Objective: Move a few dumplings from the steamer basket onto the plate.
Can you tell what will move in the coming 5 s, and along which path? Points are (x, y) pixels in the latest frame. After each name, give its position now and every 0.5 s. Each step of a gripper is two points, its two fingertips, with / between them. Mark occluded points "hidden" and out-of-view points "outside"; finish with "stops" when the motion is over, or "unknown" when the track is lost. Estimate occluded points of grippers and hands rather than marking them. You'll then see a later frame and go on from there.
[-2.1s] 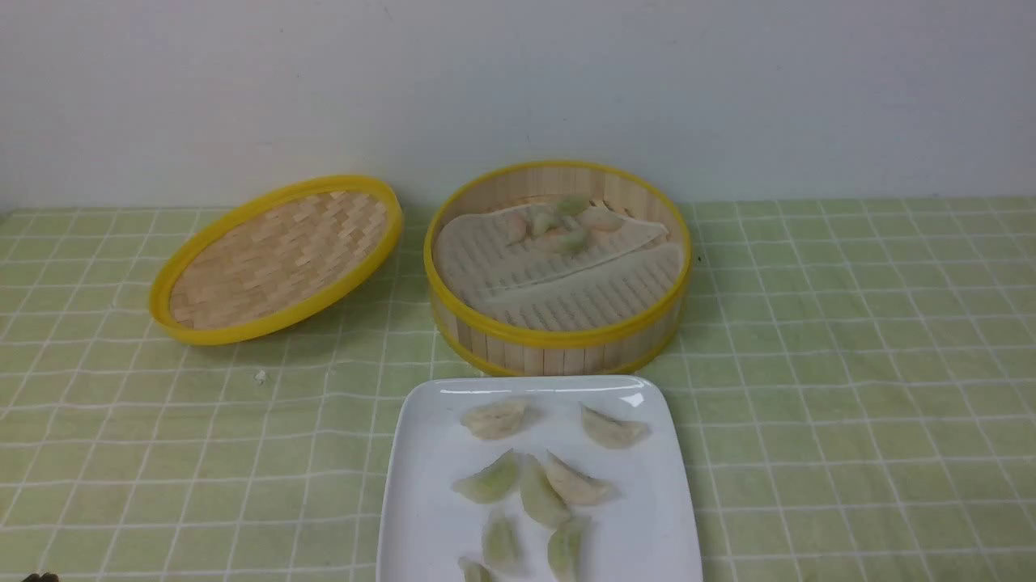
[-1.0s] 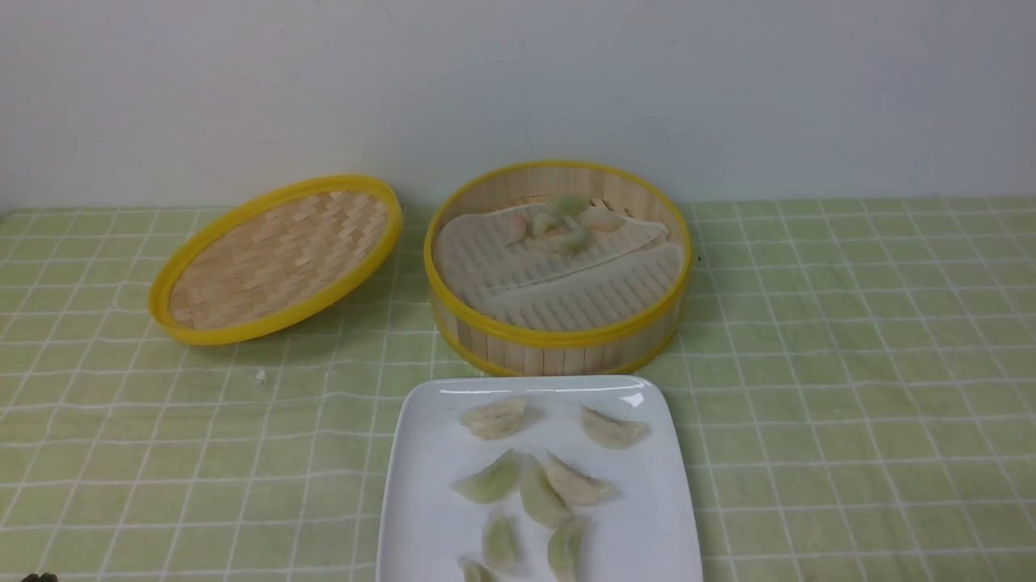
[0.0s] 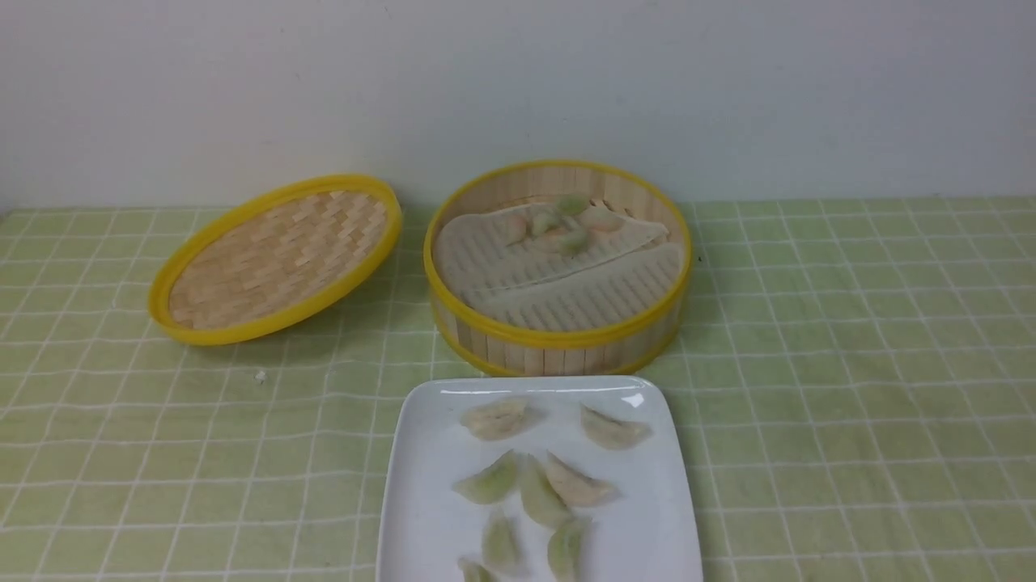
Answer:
green dumpling: (573, 241) (573, 241) (573, 241) (573, 241) hidden hidden hidden hidden hidden (648, 523) (651, 525)
robot's left gripper: outside (116, 339)/(116, 339) (175, 365)/(175, 365) (164, 392)/(164, 392) (162, 390)/(162, 390) (162, 390)/(162, 390) (163, 390)/(163, 390) (164, 376)/(164, 376) (303, 241)/(303, 241) (444, 183)/(444, 183) (494, 195)/(513, 205)
robot's right gripper: outside (1022, 164)/(1022, 164) (683, 134)/(684, 134) (584, 207)/(600, 202) (563, 253)/(601, 231) (555, 254)/(580, 237) (554, 158)/(587, 145) (605, 451)/(641, 428) (608, 494)/(661, 456) (647, 469)/(682, 440) (654, 447)/(677, 431)

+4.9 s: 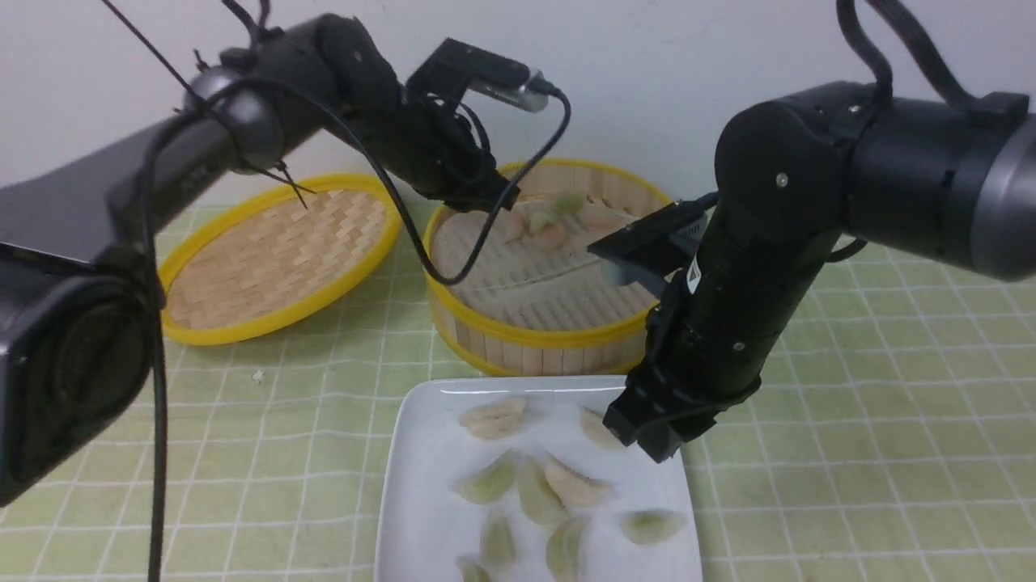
pink dumpling: (515, 230) hidden hidden (533, 226) (533, 226) hidden hidden (484, 92) hidden hidden hidden
robot's left gripper: (488, 194)/(499, 200) (507, 220)/(536, 243) (528, 232)/(528, 233) (490, 154)/(490, 154) (513, 147)/(516, 149) (500, 204)/(537, 237) (516, 208)/(538, 229) (507, 153)/(518, 162) (464, 162)/(475, 171) (435, 394)/(448, 401) (443, 490)/(466, 506)
robot's right gripper: (654, 447)/(677, 431) (652, 447)/(676, 432) (643, 451)/(667, 437) (643, 451)/(667, 436) (647, 436)/(671, 420) (648, 435)/(672, 420) (649, 435)/(672, 420) (663, 426)/(686, 409) (701, 383)/(726, 365) (718, 371)/(744, 356) (723, 324)/(745, 313)

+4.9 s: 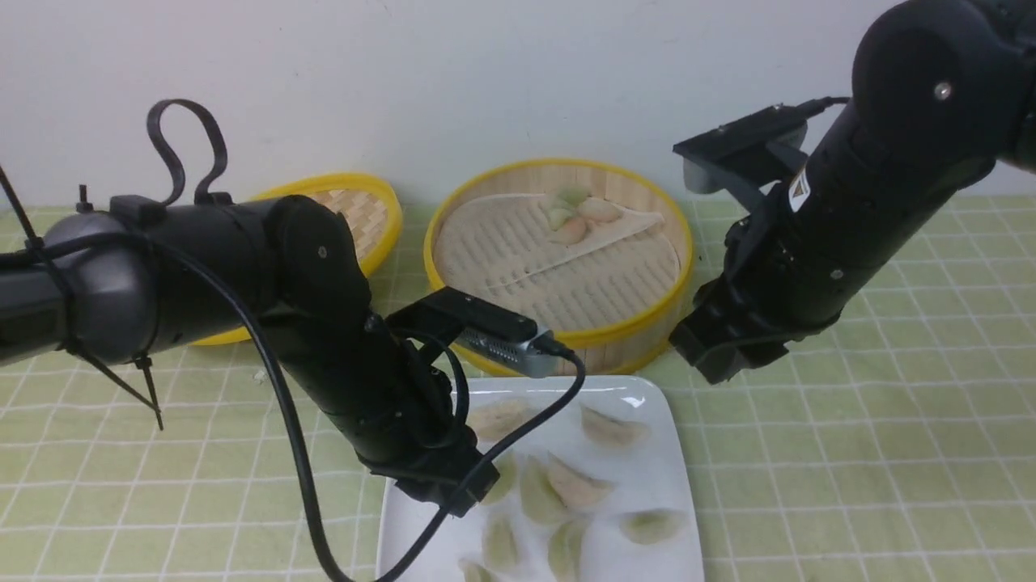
pink dumpling: (568, 233) (568, 233) (568, 233) hidden hidden hidden (616, 235) (623, 403) (624, 466) stops
robot's left gripper: (451, 493)/(467, 503) (415, 491)/(455, 513) (284, 439)/(284, 439) (104, 389)/(104, 389) (96, 398)/(96, 398) (95, 399)/(95, 399) (108, 380)/(108, 380) (127, 356)/(127, 356) (145, 365)/(145, 365) (189, 361)/(189, 361) (214, 343)/(214, 343)
robot's right gripper: (711, 369)/(736, 355) (677, 169)/(678, 169) (602, 203)/(621, 189) (565, 242)/(590, 205) (561, 235)/(574, 215) (575, 194)/(594, 175) (634, 268)/(660, 256) (608, 441)/(637, 423) (625, 388)/(673, 364) outside outside

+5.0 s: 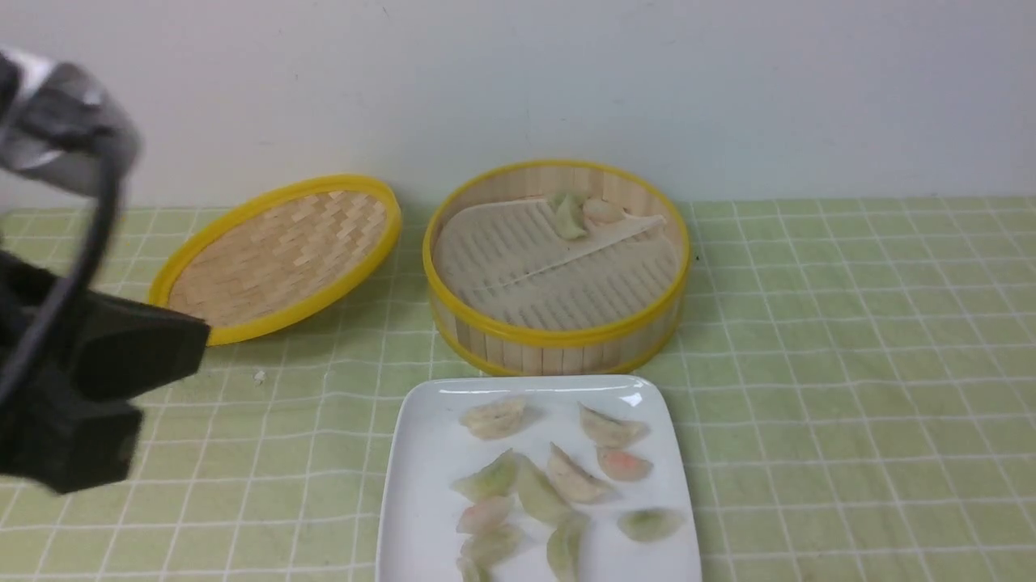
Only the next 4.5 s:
robot's left gripper: (196, 346)/(196, 346) outside outside (43, 541)/(43, 541) outside stops

